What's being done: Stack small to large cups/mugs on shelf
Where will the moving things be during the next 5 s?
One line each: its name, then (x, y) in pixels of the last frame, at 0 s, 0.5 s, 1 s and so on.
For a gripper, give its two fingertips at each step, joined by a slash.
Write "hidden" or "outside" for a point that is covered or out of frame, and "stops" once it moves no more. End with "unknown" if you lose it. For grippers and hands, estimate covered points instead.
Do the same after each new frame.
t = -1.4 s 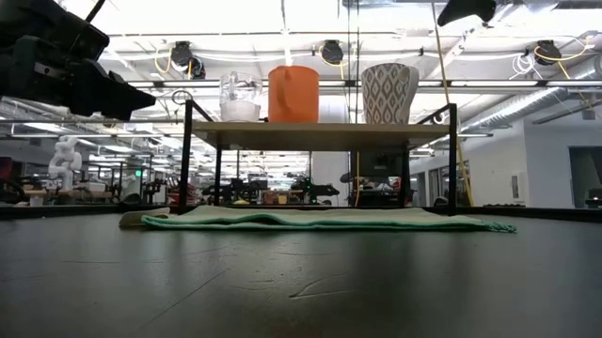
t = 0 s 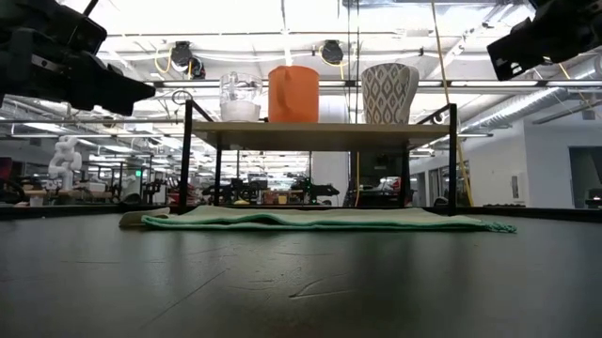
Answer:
left gripper: (155, 90)/(153, 95) (148, 78)/(132, 105) (148, 82)/(131, 109) (150, 86)/(130, 114) stops
right gripper: (487, 48)/(500, 79) (484, 64)/(496, 100) (480, 72)/(492, 111) (477, 70)/(492, 112) stops

